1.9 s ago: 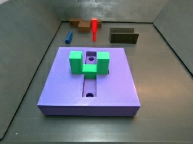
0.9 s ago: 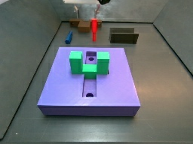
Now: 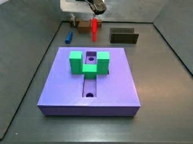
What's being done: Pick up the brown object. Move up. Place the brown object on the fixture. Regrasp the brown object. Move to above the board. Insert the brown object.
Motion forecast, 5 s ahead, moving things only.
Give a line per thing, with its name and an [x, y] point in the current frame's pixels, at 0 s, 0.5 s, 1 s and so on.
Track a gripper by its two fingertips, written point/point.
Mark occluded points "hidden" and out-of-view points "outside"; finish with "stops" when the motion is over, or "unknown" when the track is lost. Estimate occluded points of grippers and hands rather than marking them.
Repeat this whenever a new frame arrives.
brown T-shaped block: [85, 25] [85, 25] [85, 25] [84, 25] [84, 24] [84, 24] [83, 24] [84, 16] [88, 14] [93, 13] [99, 13]
gripper: [91, 26]/[75, 25] [90, 28]/[75, 27] [90, 29]/[75, 27] [86, 29]/[79, 28] [86, 28]/[80, 27] [86, 27]/[79, 27] [85, 27]/[79, 27] [85, 18]/[78, 17] [90, 15]/[83, 15] [97, 13]/[89, 13] [102, 11]/[94, 11]

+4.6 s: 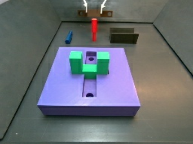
brown T-shaped block: [94, 13] [100, 13] [105, 12] [108, 13] [118, 12] [119, 14] [122, 18] [125, 21] [127, 25] [128, 28] [128, 29]
gripper: [98, 13]/[90, 13] [104, 11]/[96, 10] [109, 8]/[101, 8] [113, 8]/[105, 8] [123, 5]/[114, 6] [124, 8]/[115, 8] [127, 12]/[118, 12] [131, 16]/[122, 16] [135, 21]/[126, 22] [135, 24]/[126, 24] [133, 27]/[125, 26]

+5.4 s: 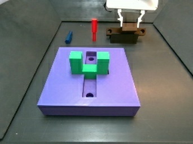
gripper: [134, 28]/[125, 27] [139, 28]/[120, 28] [147, 17]/[126, 16] [155, 6]/[133, 5] [158, 2]/[135, 2] outside/[136, 1] outside/[136, 3] [156, 7]/[134, 9] [151, 13]/[130, 15] [147, 16]/[126, 16] [142, 20]/[122, 20]

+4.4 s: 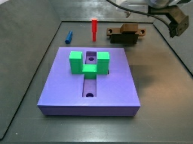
gripper: [147, 15]/[127, 15] [143, 19]/[123, 19] [141, 23]/[122, 24] [140, 26]/[122, 28] [138, 29]/[119, 30] [138, 29]/[119, 30] [133, 29]/[124, 29] [131, 29]/[123, 29] [130, 29]/[122, 29] [134, 16]/[125, 16] outside

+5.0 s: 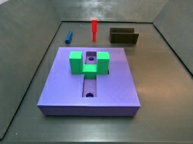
brown T-shaped block: hidden hidden hidden hidden hidden [99, 1] [98, 12] [98, 31] [97, 46] [97, 39] [98, 38]
gripper: outside outside outside outside outside outside outside [98, 6]/[89, 2] [99, 35]/[93, 28] [98, 27]/[95, 21] [99, 29]/[99, 23]

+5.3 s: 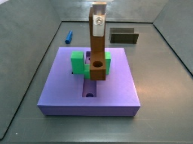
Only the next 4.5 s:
brown T-shaped block: [97, 42] [89, 41] [90, 45] [91, 50] [93, 53] [92, 55] [91, 57] [92, 57] [91, 58] [92, 57]
gripper: [97, 31]/[97, 24] [88, 29]/[89, 22] [92, 34]/[92, 26] [93, 38]/[93, 30] [93, 44]/[93, 36] [92, 45]/[93, 38] [91, 46]/[92, 38] [92, 46]/[92, 38] [91, 48]/[91, 39] [92, 48]/[92, 40]

